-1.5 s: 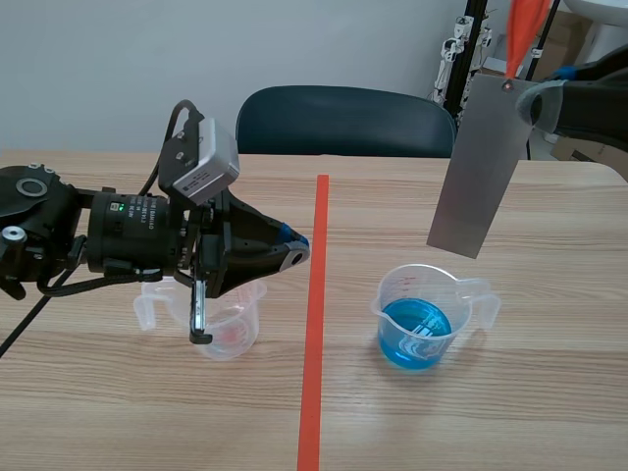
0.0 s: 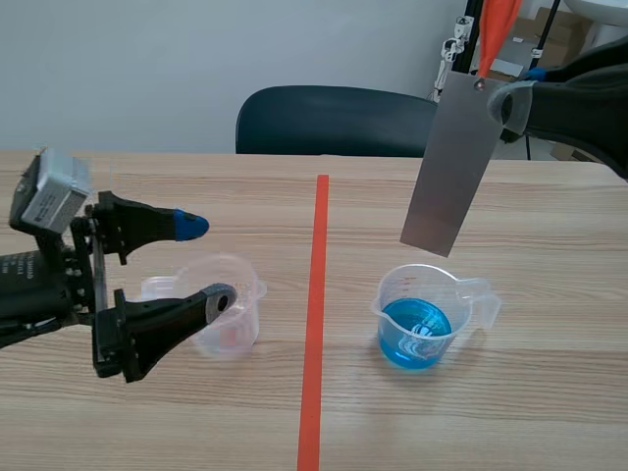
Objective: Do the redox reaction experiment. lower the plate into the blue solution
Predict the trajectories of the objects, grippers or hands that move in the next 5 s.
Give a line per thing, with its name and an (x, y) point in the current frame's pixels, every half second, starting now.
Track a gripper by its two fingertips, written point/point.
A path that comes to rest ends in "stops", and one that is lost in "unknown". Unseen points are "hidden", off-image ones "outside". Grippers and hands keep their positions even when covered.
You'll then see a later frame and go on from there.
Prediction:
metal plate with red loop: (456, 148) (456, 149) (455, 162) (436, 183) (440, 186) (440, 216) (421, 247) (412, 278) (413, 283) (433, 278) (424, 275)
robot's left gripper: (205, 233)/(228, 287) (44, 267)/(69, 319) outside/(31, 398) (52, 390)/(129, 456) (97, 366)/(165, 449) (113, 412)/outside (95, 462)/outside (108, 457)/outside (142, 428)/outside (135, 404)/outside (135, 402)/outside
robot's right gripper: (507, 100)/(507, 100) (507, 102)/(507, 101) (503, 116)/(503, 116) (477, 141)/(477, 141) (476, 147)/(477, 146) (471, 180)/(472, 180) (447, 218)/(447, 217) (433, 256)/(433, 256) (435, 263)/(435, 263) (458, 257)/(458, 256) (455, 249)/(455, 249)

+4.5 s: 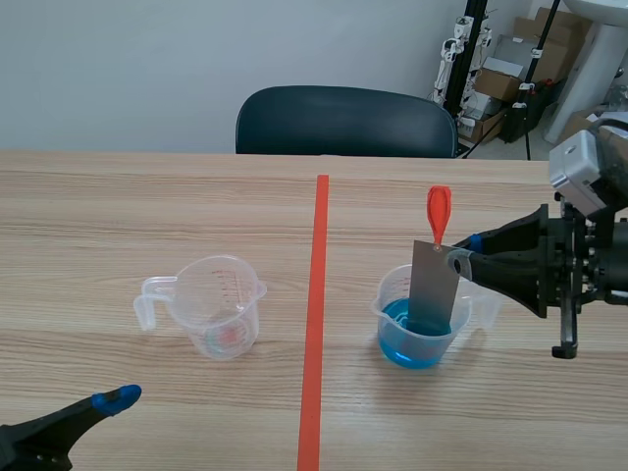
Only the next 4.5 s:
metal plate with red loop: (433, 278) (424, 275) (418, 274) stops
robot's right gripper: (458, 257)/(458, 256) (455, 249)/(455, 249) (443, 251)/(444, 251) stops

